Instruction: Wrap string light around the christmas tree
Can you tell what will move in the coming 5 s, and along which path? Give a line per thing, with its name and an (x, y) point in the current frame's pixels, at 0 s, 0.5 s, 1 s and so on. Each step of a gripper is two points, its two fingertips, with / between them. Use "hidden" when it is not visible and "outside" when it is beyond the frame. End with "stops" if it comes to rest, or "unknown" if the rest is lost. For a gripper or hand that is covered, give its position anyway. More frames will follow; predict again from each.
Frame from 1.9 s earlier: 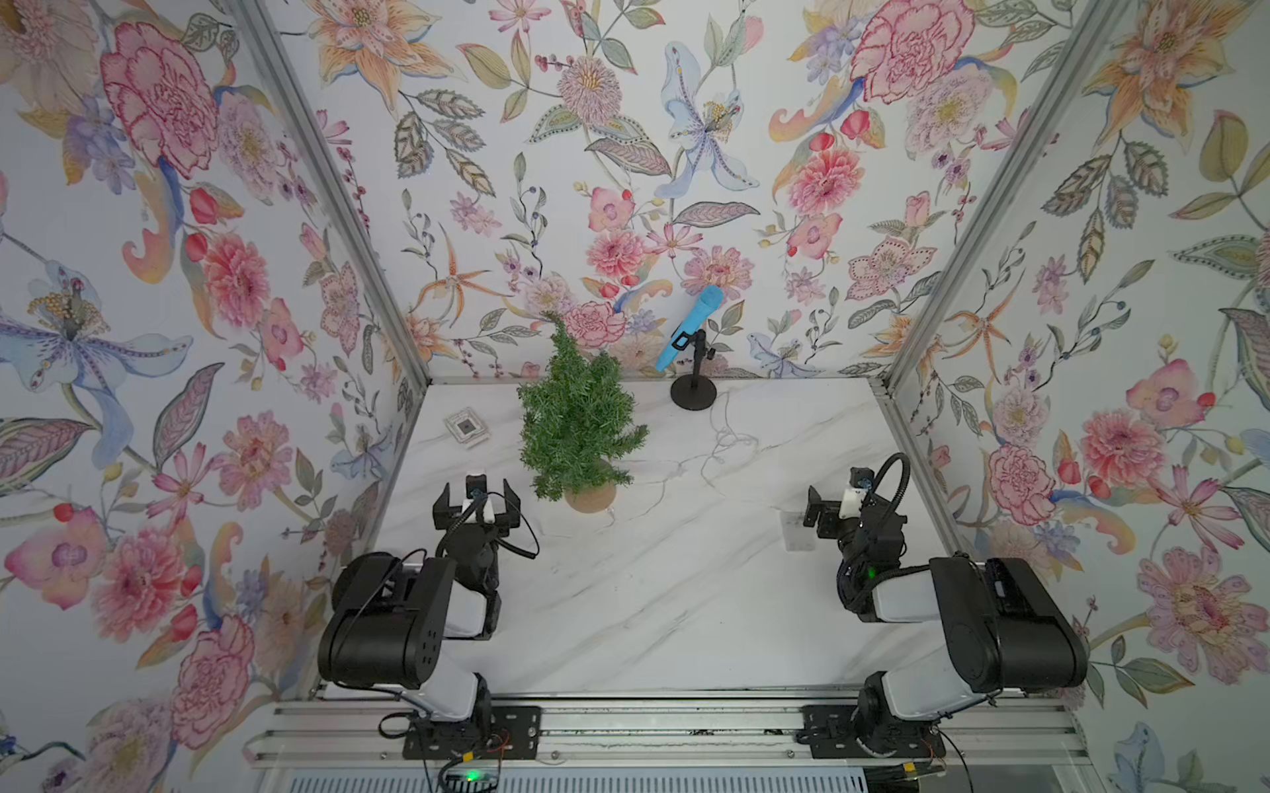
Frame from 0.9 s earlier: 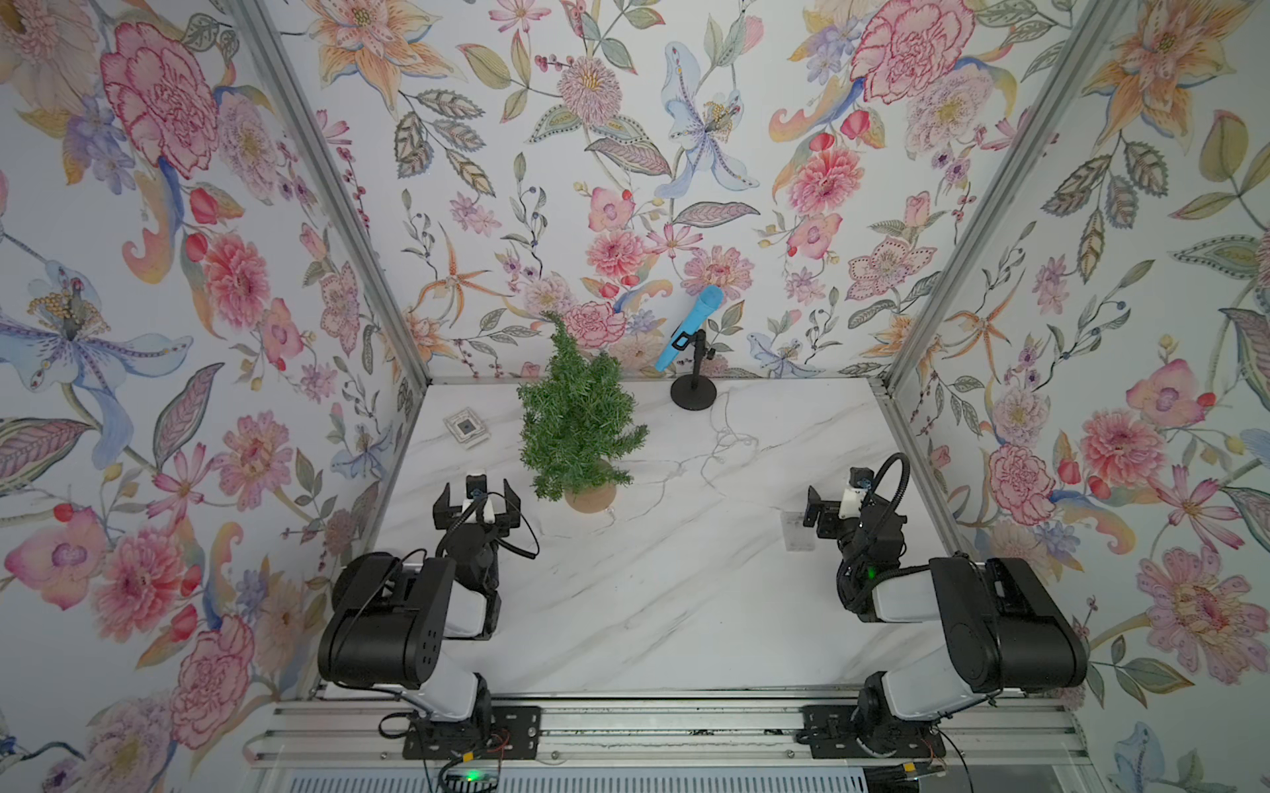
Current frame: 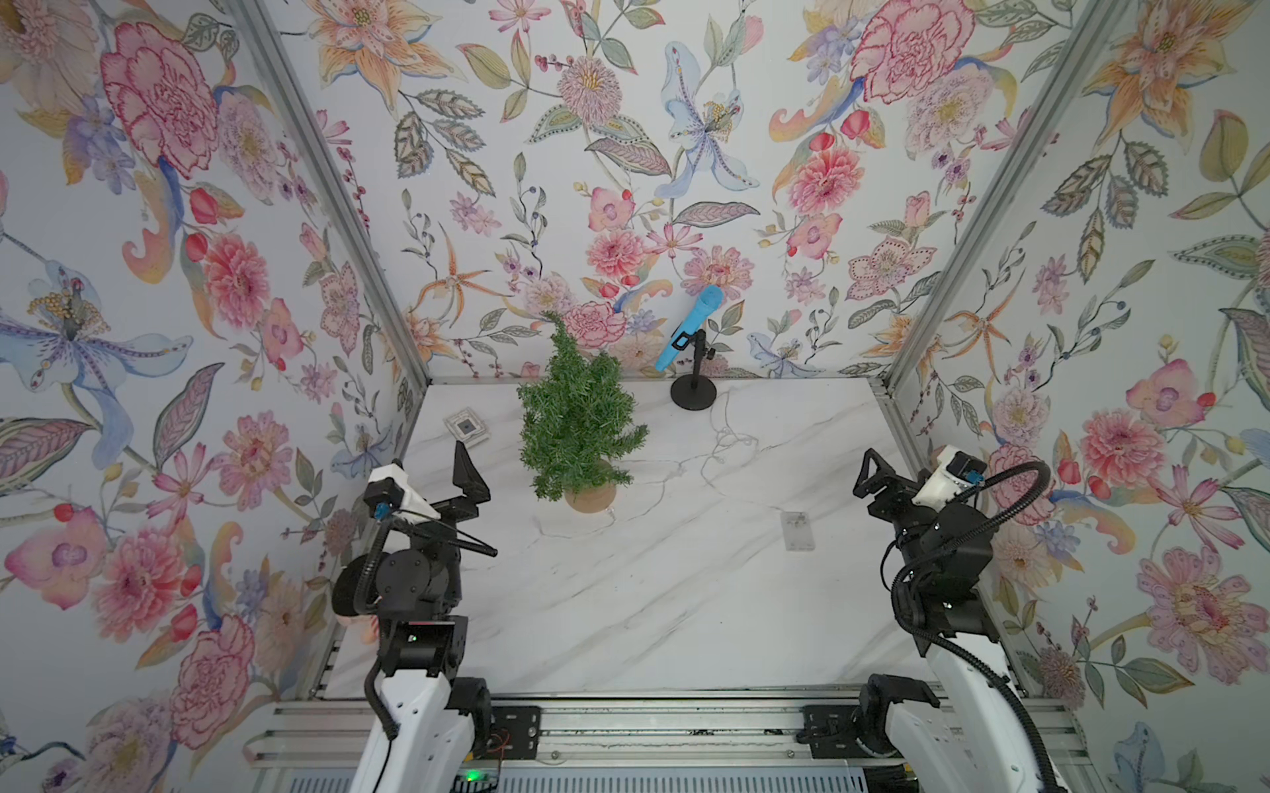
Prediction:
small christmas tree: (577, 422) (577, 422) (577, 422) (577, 422) (555, 402) (635, 450) (677, 504) (681, 503) stops
robot's left gripper: (400, 461)/(460, 444) (496, 342)/(558, 351) (528, 326)/(585, 338) (560, 325)/(578, 328) (555, 290)/(558, 291) (647, 323)/(650, 324) (722, 410)/(724, 412) (701, 390)/(728, 413) (625, 340)/(683, 375) (488, 414)/(532, 411) (532, 462)/(561, 462)
robot's right gripper: (870, 452)/(918, 471) (779, 461)/(826, 463) (774, 465)/(820, 466) (770, 466)/(816, 466) (778, 462)/(824, 462) (788, 473)/(835, 479) (797, 477)/(845, 487) (790, 485)/(836, 497) (784, 463)/(828, 471) (742, 447)/(772, 451) (710, 484)/(734, 479)

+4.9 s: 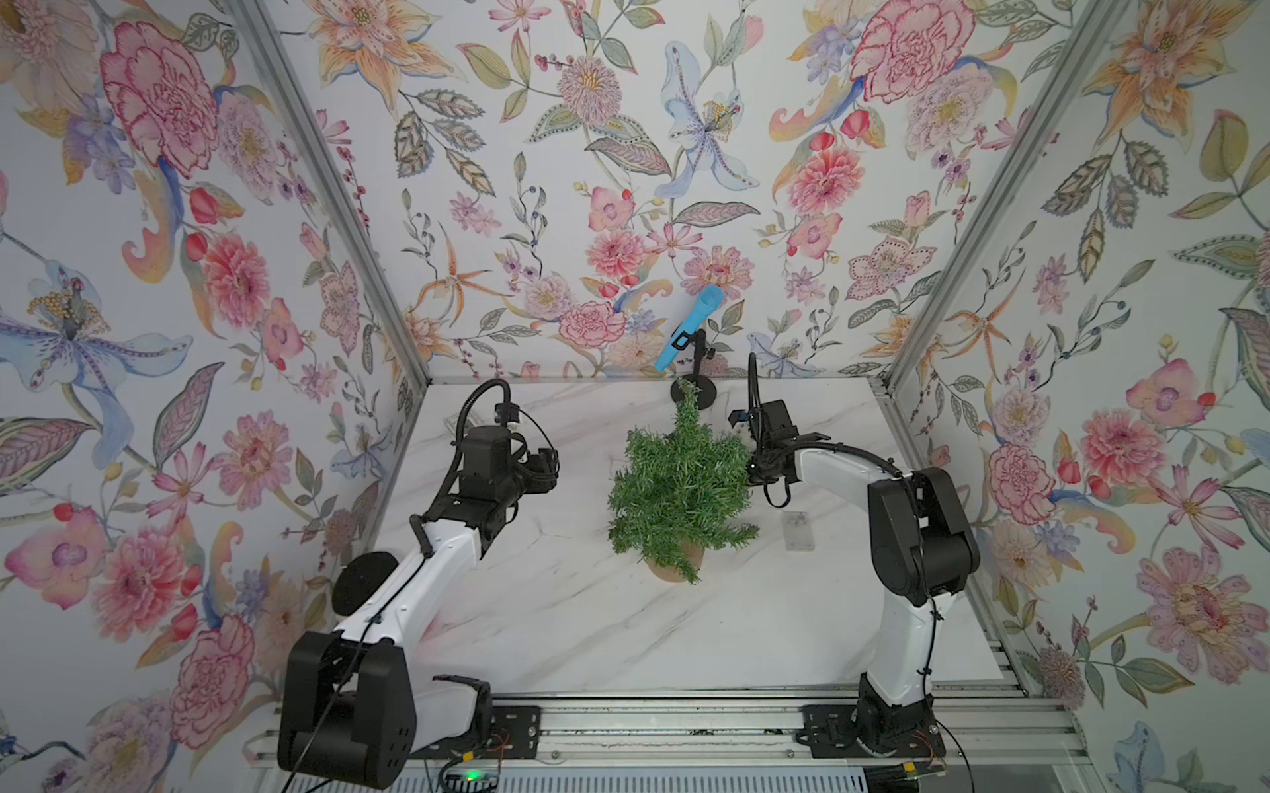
robot's left gripper: (527, 456)/(556, 454) (564, 479)/(592, 484) (597, 501)/(620, 512) (596, 521)/(618, 530) (600, 517)/(612, 521) (588, 515)/(589, 515) (567, 446)/(569, 446) (589, 433)/(618, 441) (592, 450)/(611, 455) (603, 454)/(620, 459) (611, 459)/(611, 459)
robot's right gripper: (714, 477)/(737, 473) (709, 483)/(727, 477) (734, 479)/(735, 479) (743, 476)/(744, 476) (748, 466)/(749, 466) (766, 454)/(767, 454) (813, 434)/(814, 435) (821, 408)/(823, 408) (819, 415)/(819, 415) (810, 426)/(811, 426) (808, 432)/(809, 432)

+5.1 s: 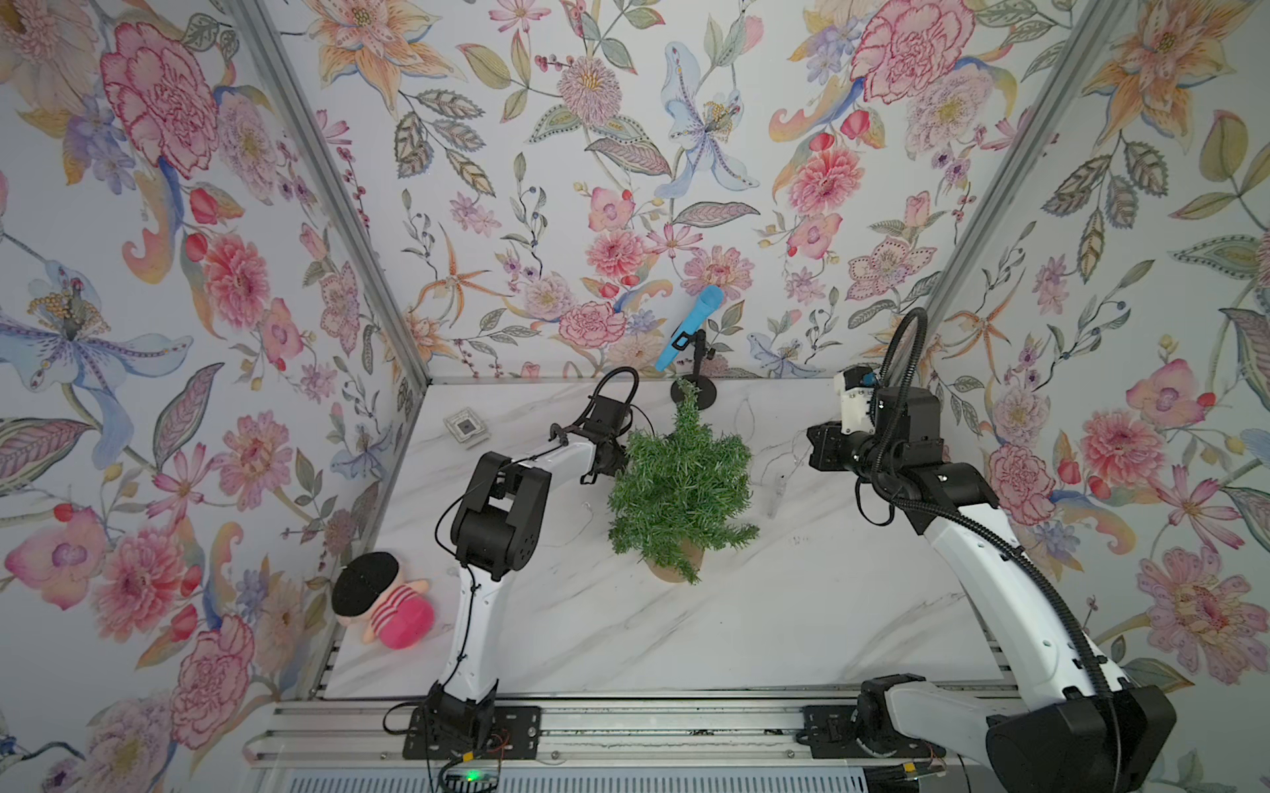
string light with battery box: (726, 474) (746, 464) (742, 443) (719, 434) (699, 430) (690, 429) stops
robot's left gripper: (610, 459)/(611, 459) (595, 413)/(596, 413) (581, 363)/(607, 371) (627, 338)/(659, 362) (664, 328)/(691, 366) (690, 331)/(710, 373) (701, 325)/(724, 363) (689, 330)/(715, 369) (696, 314)/(722, 348) (693, 327)/(719, 358) (691, 334)/(709, 357)
robot's right gripper: (808, 432)/(809, 432) (837, 398)/(838, 398) (875, 343)/(877, 343) (820, 290)/(822, 290) (746, 274)/(748, 273) (734, 267)/(735, 266) (724, 271)/(725, 270) (731, 269)/(732, 268) (725, 274)/(726, 273) stops

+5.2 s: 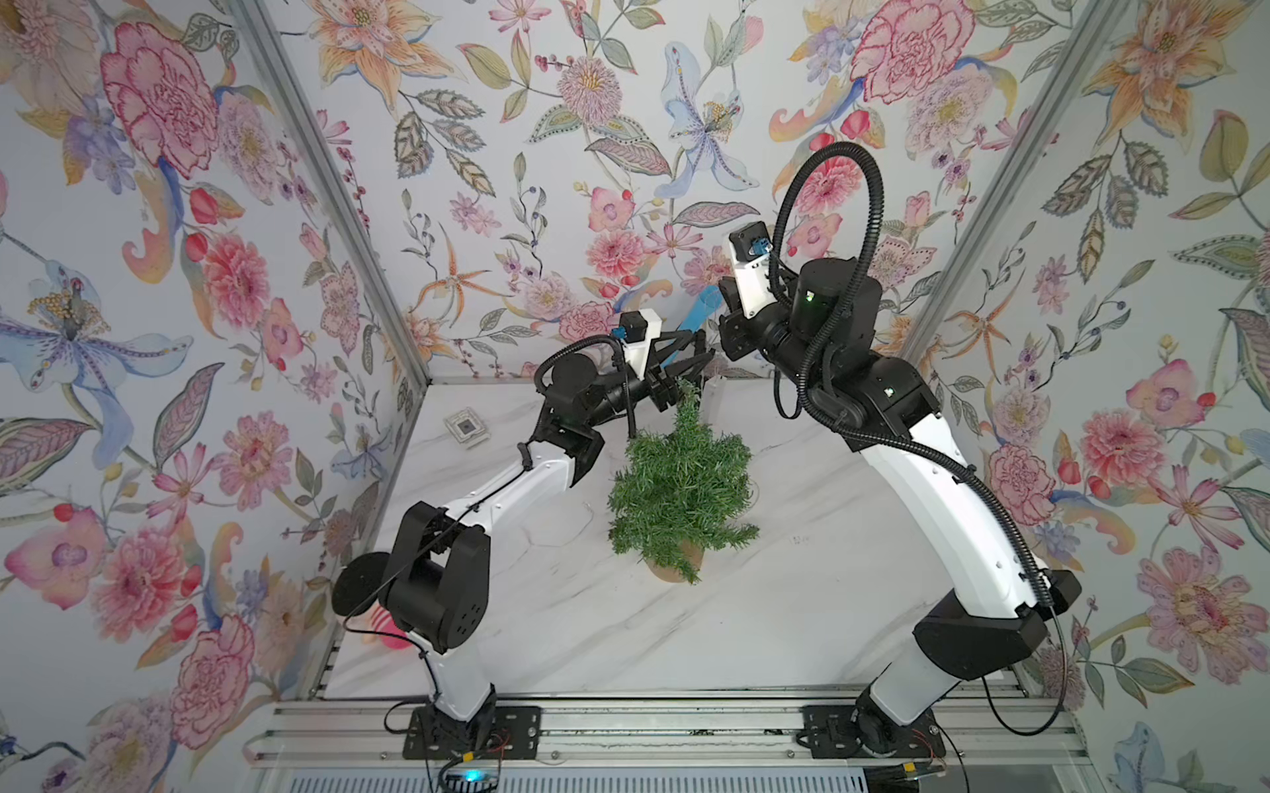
string light with battery box: (685, 432) (685, 432) (688, 430) (703, 414) (712, 406) (706, 454) (706, 481) (681, 485) (665, 498) (654, 508) (651, 510)
robot's left gripper: (691, 333)/(709, 355) (696, 333)/(712, 350) (707, 344)/(718, 355) (673, 313)/(674, 314) (622, 271)/(623, 271) (652, 374)/(652, 375) (656, 382)/(657, 383) (664, 405)/(671, 411) (627, 399)/(669, 441) (547, 439)/(589, 454) (512, 540)/(537, 535)
robot's right gripper: (721, 284)/(723, 283) (719, 284)/(721, 283) (724, 279)/(726, 278) (767, 277)/(769, 276) (784, 318)/(786, 317) (811, 373)/(813, 372) (816, 389)/(818, 389) (808, 420)/(813, 418) (795, 433)/(809, 427) (803, 443)/(827, 435) (805, 485)/(830, 480)

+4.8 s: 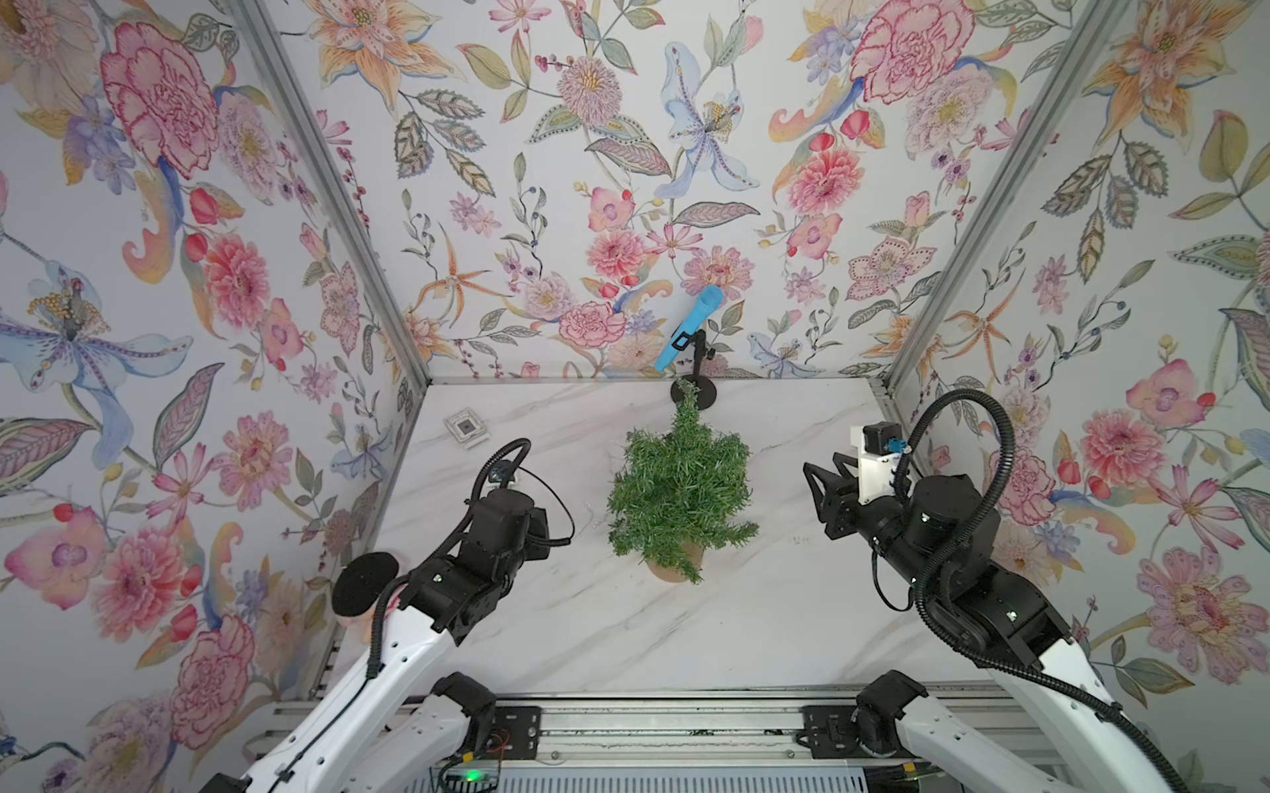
string light with battery box: (651, 510) (651, 510) (651, 510) (637, 511) (624, 511) (612, 501) (598, 493) (592, 483) stops
robot's left gripper: (513, 515)/(544, 513) (509, 533)/(530, 526) (525, 528)/(531, 526) (525, 526)/(525, 525) (558, 464)/(559, 464) (558, 441)/(558, 441) (548, 421)/(549, 421) stops
robot's right gripper: (806, 466)/(832, 458) (797, 507)/(820, 502) (793, 523)/(814, 517) (793, 520)/(812, 512) (773, 513)/(787, 494) (644, 594)/(656, 563) (572, 545)/(595, 517) (559, 482)/(590, 462) (548, 485)/(582, 464) (554, 515)/(594, 481) (554, 494)/(575, 475)

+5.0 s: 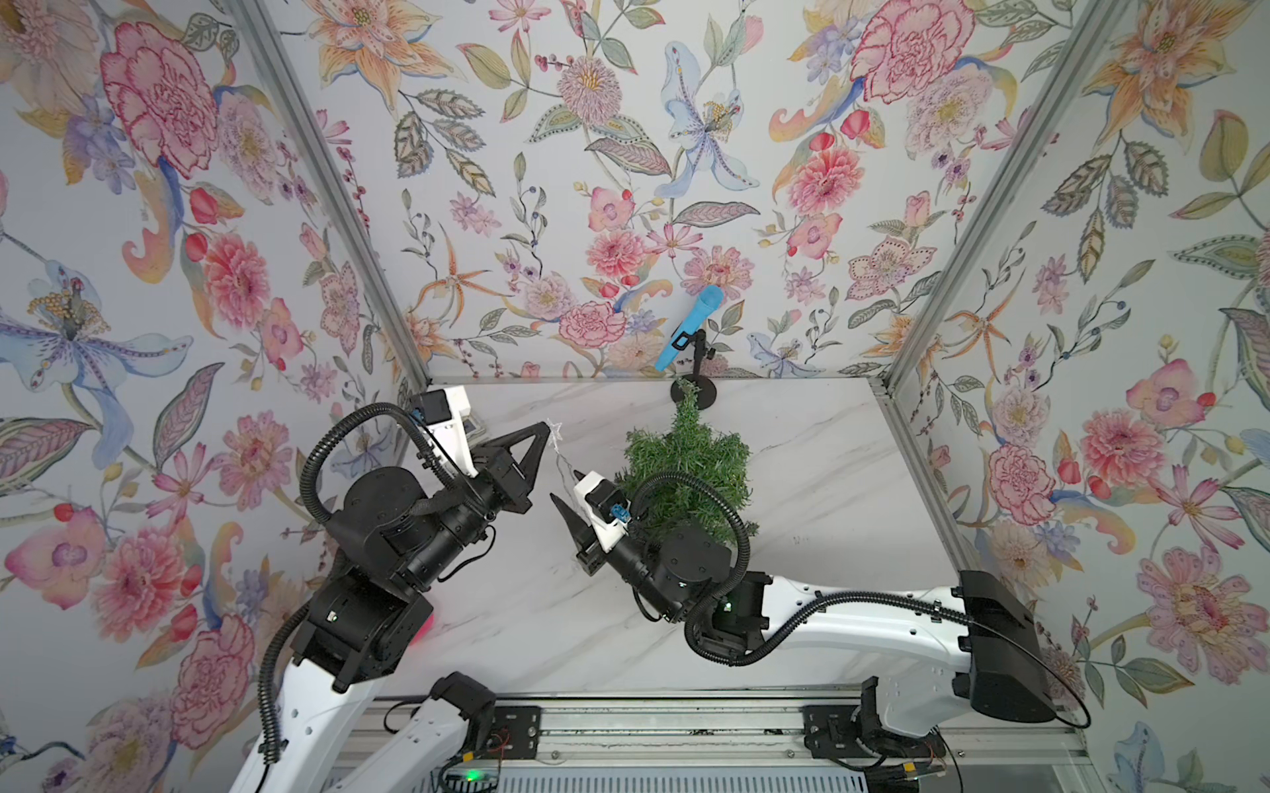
string light with battery box: (591, 482) (591, 483) (591, 486) (605, 517) (622, 555) (655, 561) (659, 569) (675, 559) (703, 547) (764, 515) (764, 515)
robot's left gripper: (547, 427)/(548, 427) (547, 427)/(548, 427) (543, 428)/(544, 428) (532, 429)/(541, 430) (492, 440)/(541, 447) (544, 497)/(586, 498) (580, 512)/(608, 511) (590, 518)/(614, 518) (593, 520)/(617, 520) (574, 481)/(599, 495) (648, 529)/(664, 563)
robot's right gripper: (553, 494)/(574, 475) (553, 493)/(569, 479) (544, 481)/(563, 466) (527, 473)/(528, 471) (596, 483)/(598, 481) (634, 497)/(636, 496) (651, 495)/(653, 493) (670, 489)/(672, 487) (734, 455)/(735, 454) (844, 392)/(846, 391) (878, 373)/(881, 372)

